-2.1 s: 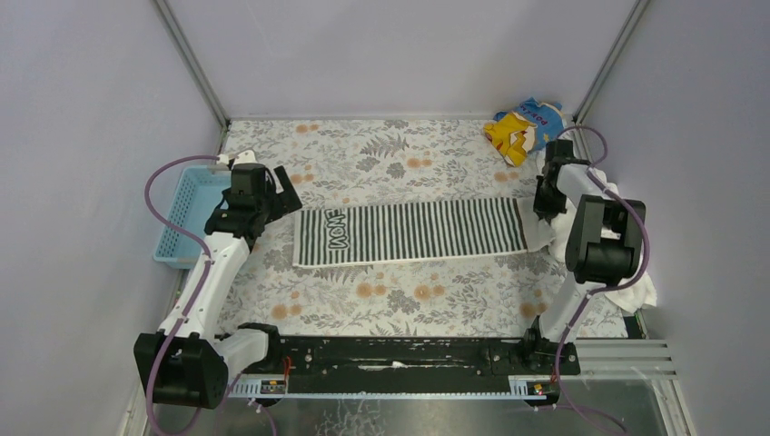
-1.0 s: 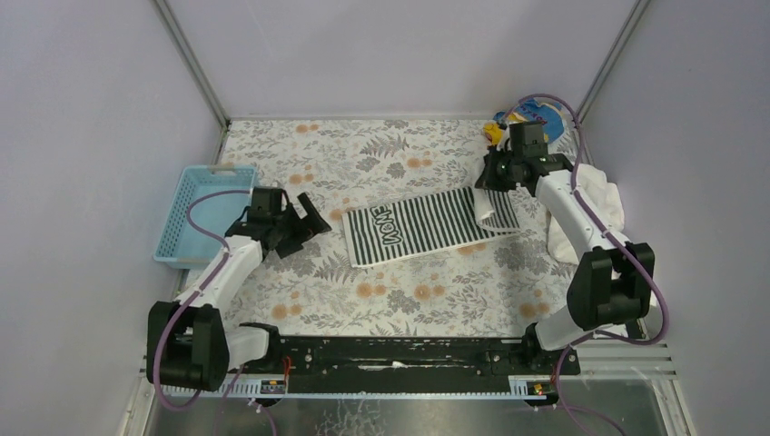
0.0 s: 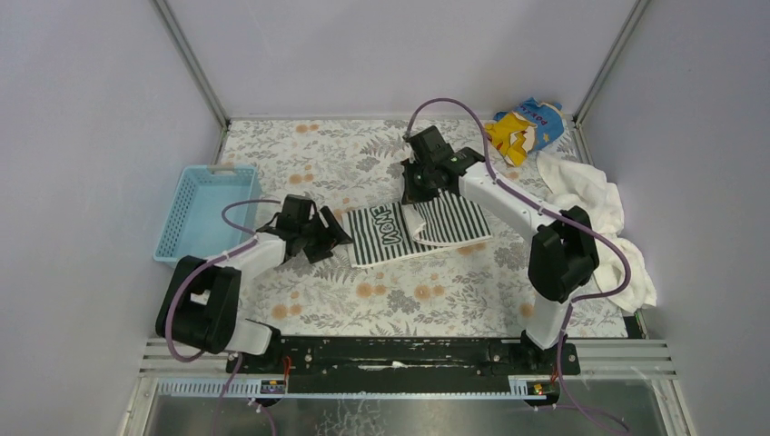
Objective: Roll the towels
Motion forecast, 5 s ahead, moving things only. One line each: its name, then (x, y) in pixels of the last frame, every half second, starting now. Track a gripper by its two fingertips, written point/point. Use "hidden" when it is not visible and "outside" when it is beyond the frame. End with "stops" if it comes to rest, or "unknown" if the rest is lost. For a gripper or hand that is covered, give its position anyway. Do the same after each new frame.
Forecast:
robot's left gripper: (334, 253)/(352, 240) (344, 251)/(352, 246) (348, 252)/(350, 250) (349, 252)/(351, 250) (349, 252)/(352, 251) (347, 252)/(349, 251) (347, 253)/(349, 251) (340, 254)/(345, 251) (334, 248)/(344, 242) (364, 243)/(373, 238) (339, 248)/(344, 242)
robot's right gripper: (405, 202)/(405, 202) (392, 214)/(392, 214) (377, 213)/(377, 213) (370, 228)/(370, 228) (365, 229)/(365, 229) (366, 225)/(366, 225) (360, 227)/(362, 227) (354, 236)/(366, 234) (382, 223)/(401, 217) (434, 218)/(450, 220) (450, 225)/(462, 232)

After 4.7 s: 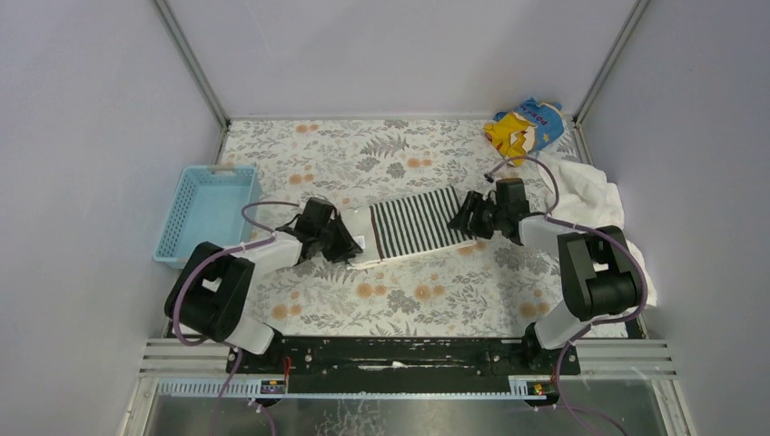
green and white striped towel: (407, 228) (405, 228) (403, 229) (396, 233) (393, 237) (394, 235) (393, 230) (390, 227) (387, 225) (383, 226) (379, 227)
robot's left gripper: (353, 253)/(360, 249) (334, 240)/(342, 231) (350, 217)/(355, 212) (353, 197)/(362, 188) (370, 192)/(392, 185) (362, 208)/(381, 203) (372, 200)/(391, 197) (349, 194)/(382, 190) (302, 222)/(330, 203) (303, 249)/(331, 229) (322, 274)/(350, 255)
robot's right gripper: (448, 224)/(463, 229) (443, 205)/(453, 213) (435, 185)/(442, 195) (447, 214)/(454, 224) (425, 247)/(438, 253) (433, 247)/(446, 249) (420, 271)/(429, 272) (401, 266)/(419, 260) (407, 275)/(424, 266) (382, 288)/(398, 277) (394, 284)/(408, 268)

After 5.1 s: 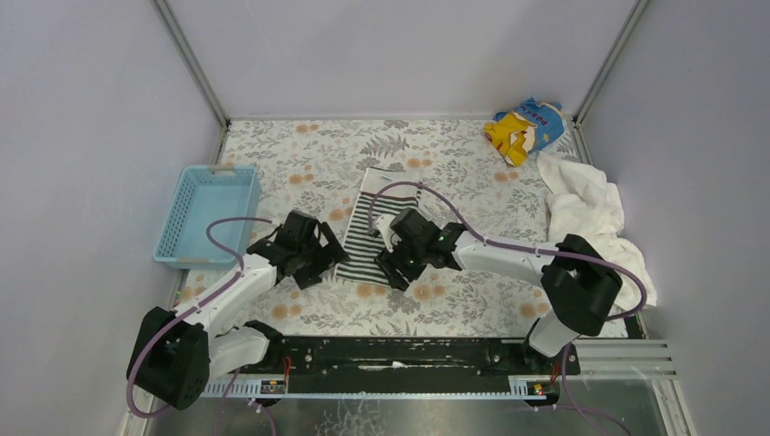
robot's left gripper: (322, 278)/(349, 258) (327, 281)/(351, 261) (331, 282)/(351, 264) (339, 272)/(348, 263) (334, 264)/(339, 258) (330, 264)/(337, 256) (314, 268)/(331, 248) (318, 274)/(334, 256) (325, 268)/(332, 260) stops
robot's right gripper: (391, 285)/(404, 269) (391, 289)/(399, 273) (392, 289)/(399, 274) (385, 291)/(392, 276) (376, 296)/(383, 280) (376, 287)/(376, 287) stops

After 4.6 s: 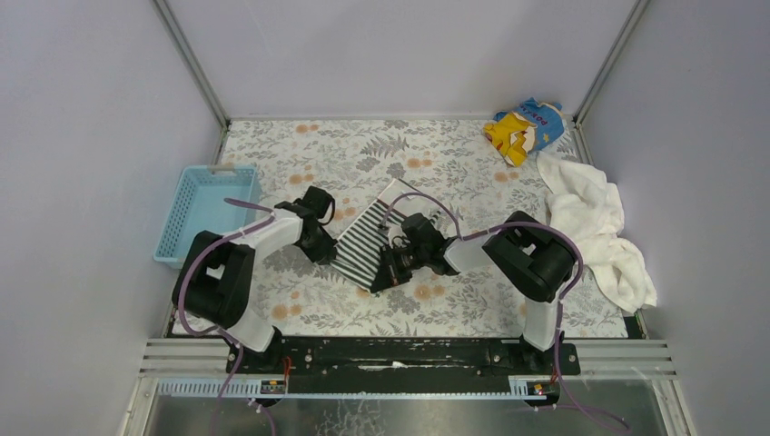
robot's left gripper: (328, 261)/(331, 260) (323, 264)/(330, 258) (299, 268)/(316, 249) (302, 279)/(319, 259) (315, 283)/(331, 264) (321, 277)/(335, 259) (322, 276)/(336, 257) (324, 271)/(336, 256) (326, 266)/(336, 252) stops
robot's right gripper: (373, 290)/(373, 290) (374, 290)/(374, 290) (374, 290)/(374, 290) (374, 290)/(374, 290) (374, 290)/(374, 290) (374, 290)/(374, 290) (374, 290)/(374, 290) (374, 290)/(374, 290) (375, 290)/(375, 290) (386, 284)/(391, 283) (386, 285)/(388, 284)

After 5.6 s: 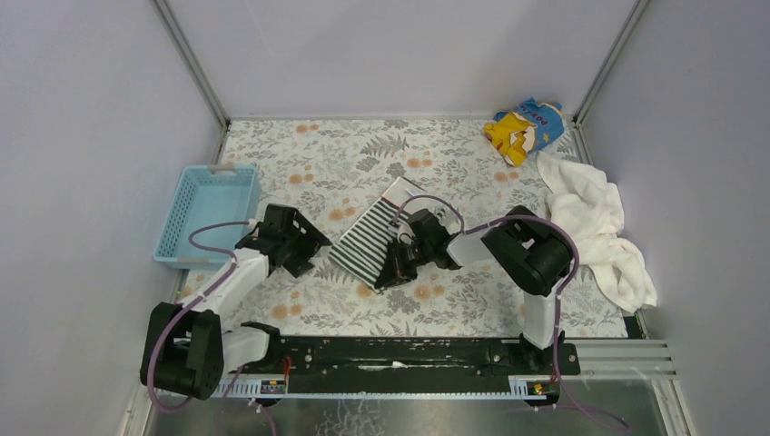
robot's left gripper: (312, 264)/(330, 243) (317, 273)/(333, 253) (324, 269)/(340, 250) (333, 262)/(344, 249) (336, 259)/(344, 249) (336, 258)/(344, 249) (336, 258)/(344, 248) (336, 258)/(345, 248) (332, 259)/(341, 249) (319, 268)/(332, 254) (314, 265)/(334, 244)
robot's right gripper: (376, 287)/(377, 287) (375, 287)/(376, 287) (375, 287)/(376, 287) (376, 286)/(377, 286) (389, 274)/(398, 273) (370, 281)/(381, 269) (372, 286)/(383, 272) (375, 287)/(385, 273) (382, 278)/(382, 278) (370, 289)/(370, 289) (375, 287)/(375, 287)

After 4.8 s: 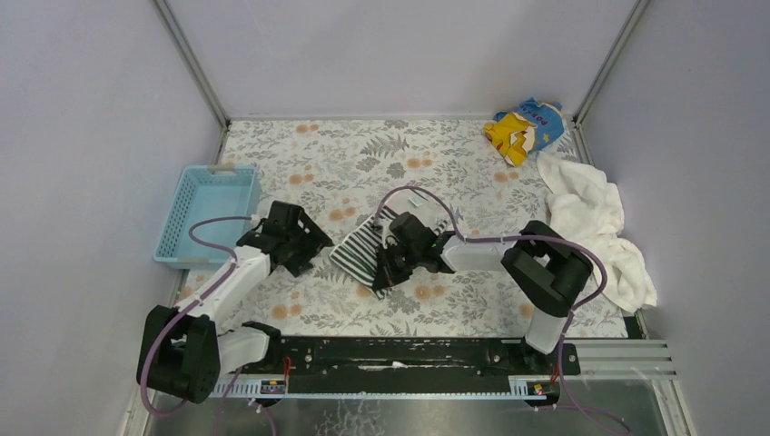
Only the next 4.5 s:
robot's left gripper: (312, 264)/(331, 244) (323, 270)/(344, 250) (332, 269)/(346, 256) (333, 257)/(335, 256) (335, 260)/(338, 259) (336, 260)/(339, 259) (336, 260)/(340, 259) (336, 260)/(340, 259) (333, 261)/(342, 258) (317, 255)/(341, 239)
robot's right gripper: (375, 288)/(375, 288) (373, 288)/(373, 288) (372, 289)/(372, 289) (369, 286)/(369, 286) (370, 288)/(371, 289) (375, 290)/(388, 285) (362, 303)/(375, 282) (361, 305)/(369, 287) (370, 296)/(370, 296) (380, 296)/(380, 296)

